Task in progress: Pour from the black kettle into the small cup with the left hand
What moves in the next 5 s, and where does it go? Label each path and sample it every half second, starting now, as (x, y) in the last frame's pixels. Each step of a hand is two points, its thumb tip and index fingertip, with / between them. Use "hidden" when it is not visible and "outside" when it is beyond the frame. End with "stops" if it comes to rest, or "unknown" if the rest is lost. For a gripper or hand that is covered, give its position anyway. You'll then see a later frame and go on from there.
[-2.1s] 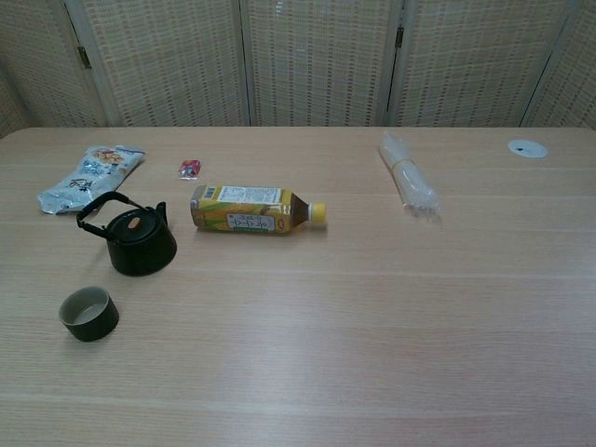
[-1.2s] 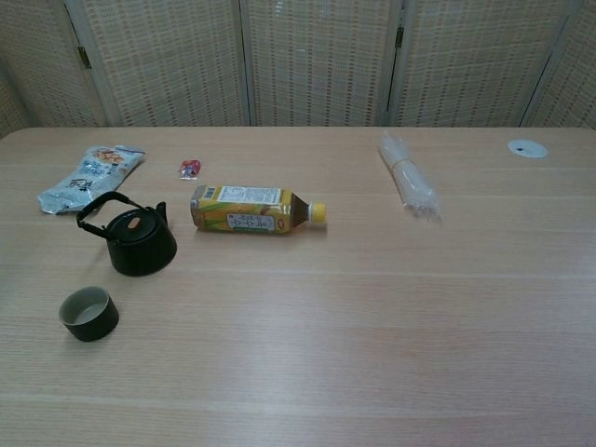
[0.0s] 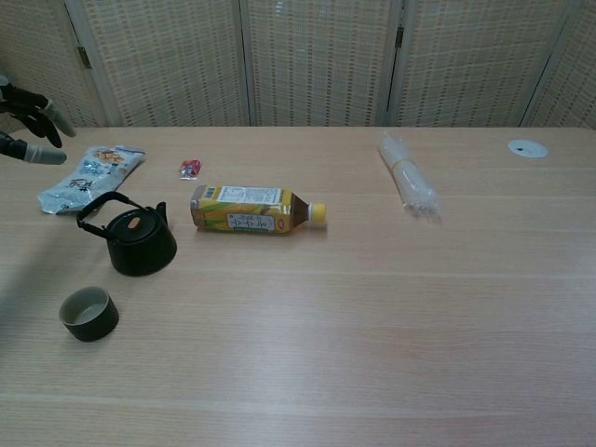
black kettle: (135, 237) (135, 237) (135, 237) (137, 237) (144, 244) (152, 249) (160, 256) (160, 256) (160, 256) (160, 256) (150, 254)
left robot hand: (65, 158)/(74, 134) (92, 182)/(92, 171) (101, 207)/(96, 198) (116, 215)/(105, 202) (122, 200)/(112, 194) (136, 191)/(128, 186) (184, 189)/(179, 183) (207, 228)/(223, 177) (207, 235)/(223, 181) (207, 245)/(225, 183) (186, 246)/(205, 179)

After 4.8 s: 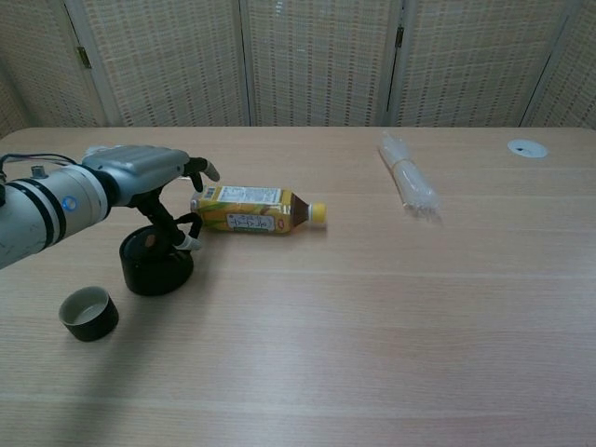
black kettle: (158, 256) (137, 250) (117, 237) (109, 224) (106, 219) stops
left robot hand: (200, 246)/(218, 180) (165, 247)/(186, 178) (117, 244)/(143, 171) (74, 231)/(105, 158) (45, 221)/(70, 151) (48, 219)/(77, 164) (65, 237)/(98, 188) (62, 253)/(95, 206) (59, 262)/(91, 217) (59, 267)/(87, 225) (57, 275)/(83, 239)

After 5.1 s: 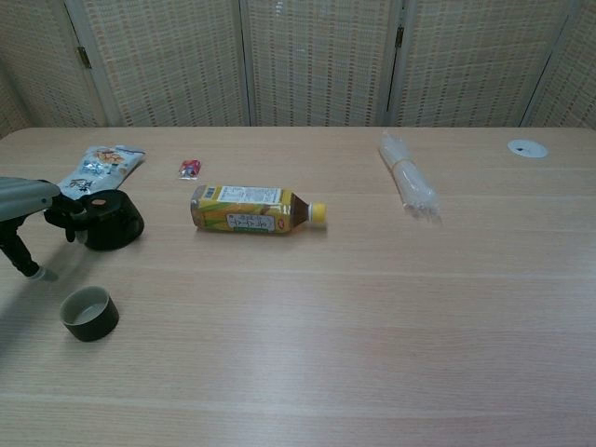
black kettle: (105, 219) (102, 223) (95, 225) (90, 227) (93, 228) (76, 203) (64, 204) (48, 211) (39, 230) (30, 242) (27, 250)
left robot hand: (57, 277)/(82, 242) (63, 278)/(72, 252) (71, 258)/(52, 226) (103, 234)/(51, 200) (116, 201)/(56, 183) (105, 167)/(45, 156) (93, 156)/(36, 155) (75, 168)/(26, 165) (61, 193)/(18, 185) (48, 204)/(7, 197) (50, 217)/(8, 209)

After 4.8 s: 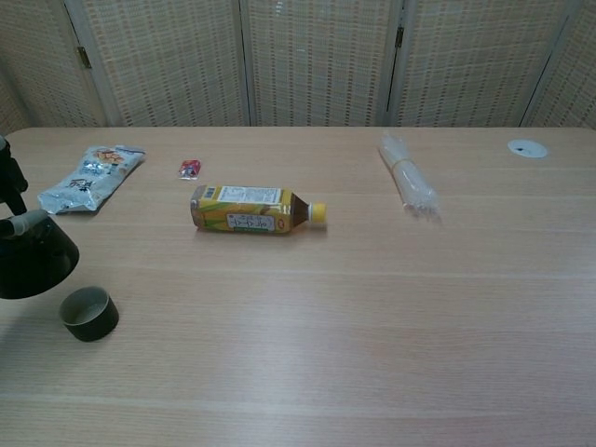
black kettle: (26, 249) (29, 251) (26, 249) (24, 249) (22, 247) (19, 242) (14, 239) (9, 239) (7, 238) (11, 243) (17, 242)
left robot hand: (48, 213)/(6, 205) (54, 223)/(12, 214) (56, 229)/(9, 225) (57, 234)/(7, 234) (56, 237)/(6, 237) (54, 237)/(4, 237) (49, 232)/(0, 234) (45, 232)/(0, 234) (43, 232)/(0, 234) (45, 234)/(0, 233) (45, 225)/(1, 221)

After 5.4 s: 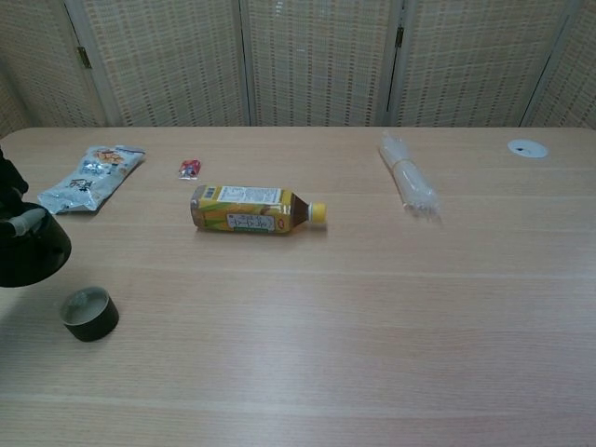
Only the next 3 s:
black kettle: (21, 237) (66, 219) (89, 214) (89, 219) (86, 230) (83, 238) (83, 239)
left robot hand: (44, 211)/(3, 206) (80, 183)/(26, 173) (105, 162)/(45, 163) (113, 166)/(53, 175) (119, 190)/(60, 190) (118, 193)/(86, 190) (61, 182)/(50, 170)

